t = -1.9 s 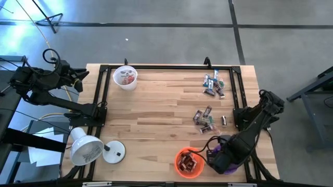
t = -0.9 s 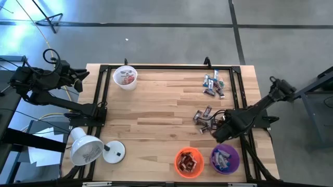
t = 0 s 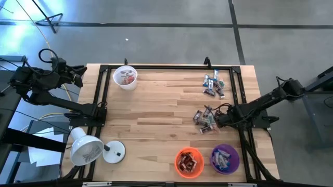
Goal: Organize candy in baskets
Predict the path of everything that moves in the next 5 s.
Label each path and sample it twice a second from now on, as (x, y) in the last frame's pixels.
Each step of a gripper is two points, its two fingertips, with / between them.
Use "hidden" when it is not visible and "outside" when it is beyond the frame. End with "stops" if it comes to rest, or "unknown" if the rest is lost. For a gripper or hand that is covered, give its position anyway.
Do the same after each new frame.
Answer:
robot's left gripper: (85, 66)/(87, 68) (85, 66)/(87, 67) (87, 69)/(89, 70) (89, 72)/(90, 74) (88, 72)/(90, 74) (89, 74)/(91, 76) (89, 72)/(91, 74) (88, 71)/(90, 73) (88, 72)/(90, 74) (88, 71)/(90, 72) (87, 69)/(89, 70)
robot's right gripper: (223, 122)/(228, 124) (225, 121)/(227, 123) (219, 121)/(219, 121) (201, 129)/(202, 129) (195, 165)/(195, 164) (193, 162)/(197, 162) (192, 136)/(198, 136) (202, 129)/(207, 127) (205, 128)/(206, 123) (207, 132)/(207, 127) (206, 133)/(206, 128)

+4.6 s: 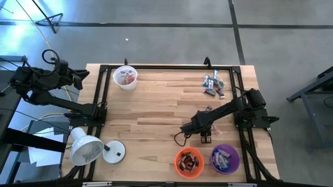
pink candy in clear wrapper: (216, 130) (221, 132) (225, 133) (230, 134) stops
robot's right gripper: (207, 132)/(207, 127) (206, 133)/(206, 128) (207, 132)/(207, 132) (204, 130)/(204, 130) (187, 153)/(187, 153) (189, 159)/(192, 156) (190, 136)/(196, 135) (190, 122)/(196, 124) (195, 118)/(200, 121) (196, 115)/(201, 118) (195, 114)/(200, 117)

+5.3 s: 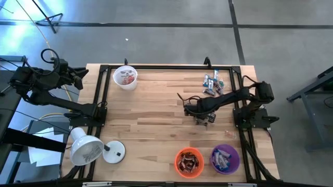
robot's right gripper: (197, 116)/(198, 116) (194, 116)/(194, 116) (184, 134)/(185, 134) (194, 170)/(195, 170) (189, 164)/(193, 163) (188, 150)/(193, 147) (197, 130)/(200, 126) (202, 125)/(205, 121) (202, 126)/(204, 122) (200, 127)/(202, 122) (206, 126)/(207, 121)

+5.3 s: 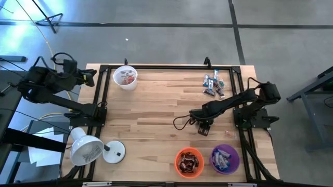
brown candy bar: (196, 162) (196, 162) (196, 162) (196, 162) hidden hidden (201, 149) hidden hidden hidden hidden
brown candy bar: (189, 159) (189, 159) (189, 159) (189, 159) hidden hidden (195, 147) hidden hidden hidden hidden
brown candy bar: (188, 163) (188, 163) (188, 163) (188, 163) hidden hidden (197, 147) (200, 142) (200, 142) hidden hidden
orange bowl: (189, 163) (189, 163) (189, 163) (189, 163) (189, 163) (192, 157) (198, 146) (201, 140) (200, 140) (196, 144) (189, 151)
robot's left gripper: (94, 70)/(96, 70) (97, 71)/(100, 72) (95, 68)/(98, 69) (88, 65)/(91, 67) (79, 62)/(81, 64) stops
robot's right gripper: (204, 128)/(205, 124) (205, 127)/(205, 126) (203, 124)/(203, 124) (184, 146)/(185, 146) (190, 167)/(191, 168) (191, 158)/(197, 158) (186, 137)/(191, 136) (195, 141)/(200, 140) (199, 141)/(200, 141) (194, 149)/(194, 149) (179, 158)/(179, 158)

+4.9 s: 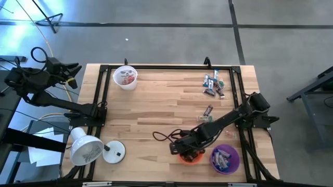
orange bowl: (190, 150) (184, 154) stops
robot's left gripper: (79, 64)/(82, 66) (80, 64)/(82, 66) (80, 64)/(82, 66) (80, 64)/(82, 66) (78, 62)/(80, 64) (76, 58)/(79, 59) (72, 53)/(75, 54) stops
robot's right gripper: (181, 156)/(181, 156) (177, 166)/(177, 166) (170, 172)/(170, 172) (177, 153)/(177, 153) (191, 123)/(191, 123) (202, 113)/(202, 113) (202, 115)/(205, 115) (209, 111)/(213, 113) (207, 109)/(211, 111) (201, 107)/(205, 110) (202, 108)/(206, 111)

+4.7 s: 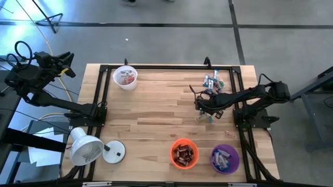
robot's right gripper: (202, 107)/(205, 110) (203, 108)/(206, 110) (204, 108)/(204, 108) (191, 112)/(191, 112) (182, 151)/(183, 151) (185, 150)/(190, 150) (197, 128)/(204, 128) (210, 120)/(217, 119) (212, 119)/(219, 119) (214, 120)/(221, 120) (211, 119)/(218, 119)

